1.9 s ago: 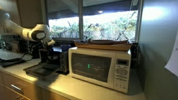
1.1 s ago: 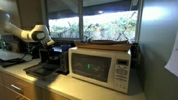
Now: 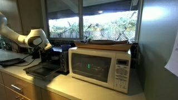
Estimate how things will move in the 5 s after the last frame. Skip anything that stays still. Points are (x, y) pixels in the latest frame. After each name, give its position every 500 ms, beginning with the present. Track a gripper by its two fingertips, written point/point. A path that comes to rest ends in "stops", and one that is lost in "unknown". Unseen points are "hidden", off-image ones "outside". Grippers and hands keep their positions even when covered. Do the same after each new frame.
gripper: (52, 62)/(54, 59) (51, 63)/(53, 58) (52, 63)/(54, 58) (53, 63)/(54, 58) (54, 63)/(54, 58) (56, 60)/(54, 56) (56, 58)/(54, 54) (56, 57)/(53, 54) (55, 56)/(51, 53) (52, 54)/(47, 51) (48, 53)/(43, 51)

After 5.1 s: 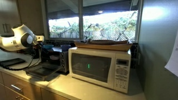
light blue bowl: (48, 47) (48, 47) (48, 47) (48, 47) (48, 47) (48, 47) (47, 46) (44, 45) (41, 45) (40, 48) (38, 52)
gripper: (48, 54)/(43, 51) (46, 47)/(41, 44) (45, 43)/(40, 40) (47, 44)/(43, 41) (49, 46)/(46, 43) (50, 48)/(49, 47) (50, 46)/(50, 46) (49, 45)/(49, 45) (44, 44)/(44, 44) (37, 49)/(37, 49) (37, 55)/(37, 55)

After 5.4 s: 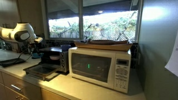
light blue bowl: (38, 55) (40, 55) (43, 56) (45, 56) (46, 56) stops
gripper: (40, 55)/(40, 55) (42, 56)/(42, 56) (45, 56)/(45, 56) (46, 56)/(46, 56) (47, 55)/(47, 55) (48, 56)/(48, 56) (48, 56)/(48, 56) (47, 58)/(47, 56) (46, 60)/(47, 56) stops

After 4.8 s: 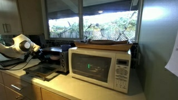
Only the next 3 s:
gripper: (46, 61)/(46, 56) (46, 59)/(45, 54) (47, 57)/(45, 53) (46, 54)/(42, 52) (42, 53)/(37, 51) (40, 48)/(34, 47) (38, 45)/(32, 45)

